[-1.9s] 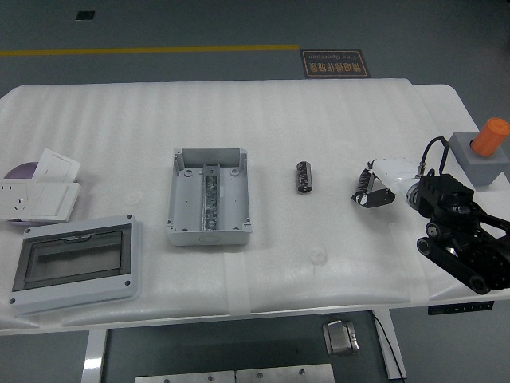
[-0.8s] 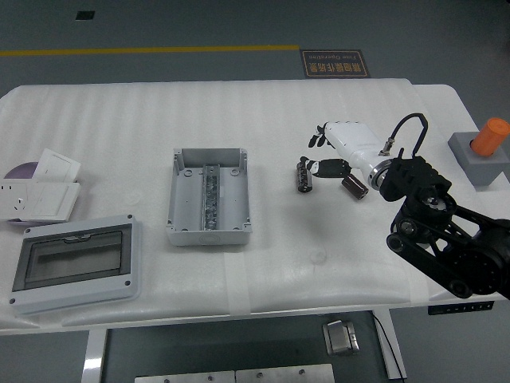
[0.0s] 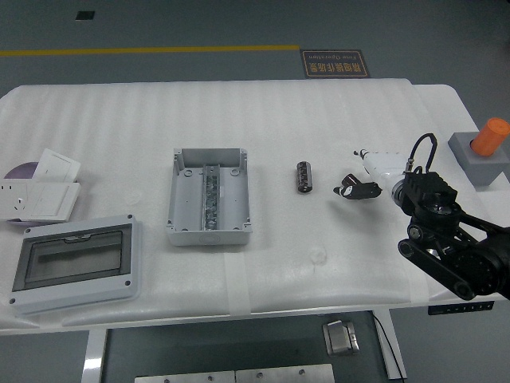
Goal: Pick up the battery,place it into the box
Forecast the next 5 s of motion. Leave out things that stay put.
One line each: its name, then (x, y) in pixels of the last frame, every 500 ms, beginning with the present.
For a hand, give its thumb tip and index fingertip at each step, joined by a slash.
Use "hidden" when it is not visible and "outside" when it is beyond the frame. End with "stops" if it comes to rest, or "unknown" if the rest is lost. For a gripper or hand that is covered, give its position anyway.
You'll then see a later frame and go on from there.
thick dark cylindrical battery: (355, 186) (355, 186) (354, 187) (349, 182) (322, 175) stops
white robot hand: (334, 190)/(355, 153) (335, 196)/(355, 159) (347, 198)/(361, 182) (346, 191)/(356, 176) (323, 180)/(329, 173) (324, 178)/(332, 169) (312, 181)/(328, 151) (308, 184)/(324, 156) (308, 183)/(328, 168) (317, 183)/(332, 173) (315, 180)/(328, 171)

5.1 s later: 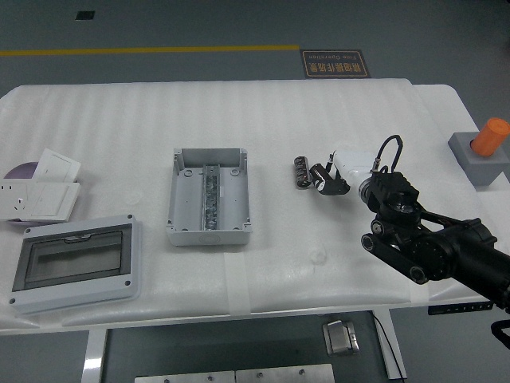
thick dark cylindrical battery: (322, 176) (323, 176) (323, 176) (322, 173) (318, 171) (315, 170) stops
white robot hand: (314, 180)/(327, 171) (315, 180)/(328, 171) (318, 183)/(329, 171) (324, 181)/(328, 168) (328, 175)/(326, 166) (328, 173)/(324, 167) (324, 173)/(324, 154) (310, 181)/(319, 141) (307, 183)/(318, 143) (318, 176)/(321, 159) (320, 174)/(319, 162)

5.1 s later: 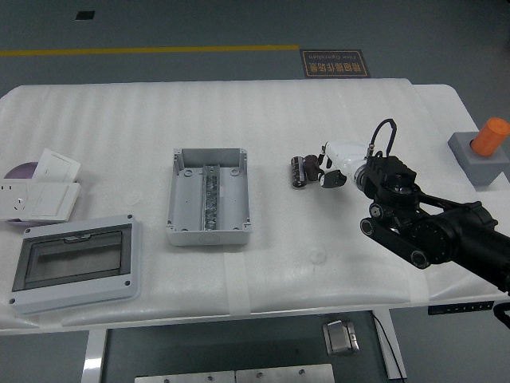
thick dark cylindrical battery: (312, 168) (302, 175) (297, 181) (296, 183) (297, 185) stops
slim dark cylindrical battery: (298, 172) (280, 170) (275, 170) (275, 171) (276, 171) (278, 171) stops
white robot hand: (320, 174)/(319, 162) (304, 177)/(307, 165) (298, 183)/(302, 167) (292, 187)/(297, 168) (294, 189)/(299, 171) (298, 190)/(302, 168) (292, 193)/(297, 162) (287, 199)/(293, 163) (297, 203)/(297, 175) (300, 195)/(297, 174) (299, 194)/(295, 178)
human hand on the right: outside outside outside (97, 56)/(102, 60) (180, 78)/(187, 81) (102, 71)/(107, 74) (12, 77)/(20, 75) outside outside outside outside

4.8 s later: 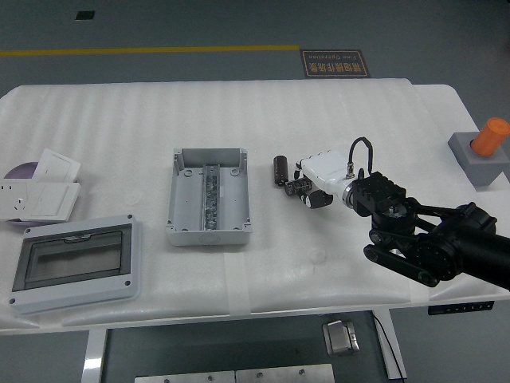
thick dark cylindrical battery: (298, 186) (299, 188) (300, 188) (301, 186) (275, 159) (247, 159) (230, 193) (234, 208) stops
white robot hand: (300, 193)/(296, 177) (299, 196)/(295, 180) (298, 196)/(296, 180) (299, 194)/(297, 178) (272, 168)/(271, 150) (244, 168)/(241, 147) (234, 184)/(229, 151) (266, 177)/(261, 132) (289, 179)/(284, 137) (282, 175)/(276, 138) (280, 180)/(277, 149)

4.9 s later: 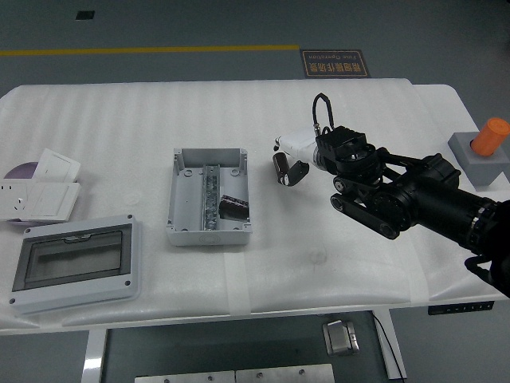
white robot hand: (279, 180)/(275, 148) (283, 180)/(283, 151) (282, 180)/(278, 148) (283, 182)/(279, 150) (284, 182)/(280, 151) (285, 182)/(281, 151) (286, 183)/(280, 154) (282, 179)/(276, 151) (280, 176)/(275, 153) (284, 169)/(284, 157) (285, 172)/(285, 140)

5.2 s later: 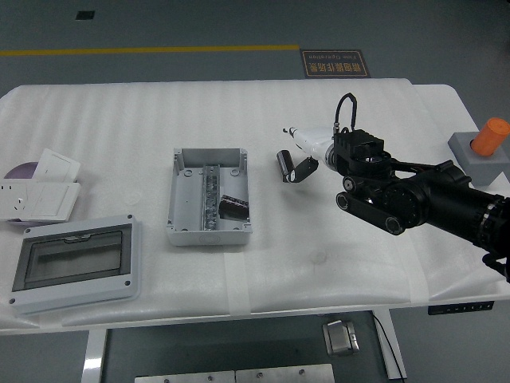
slim dark cylindrical battery: (286, 164) (283, 165) (282, 165) (282, 165) (282, 166) (283, 168) (284, 171) (283, 169) (257, 153) (206, 144) (212, 174)
white robot hand: (284, 179)/(283, 130) (279, 178)/(277, 128) (277, 182)/(274, 135) (280, 179)/(278, 141) (281, 183)/(277, 146) (282, 186)/(278, 152) (284, 187)/(280, 156) (287, 185)/(279, 155) (261, 171)/(253, 137) (208, 165)/(200, 124) (215, 191)/(211, 144)

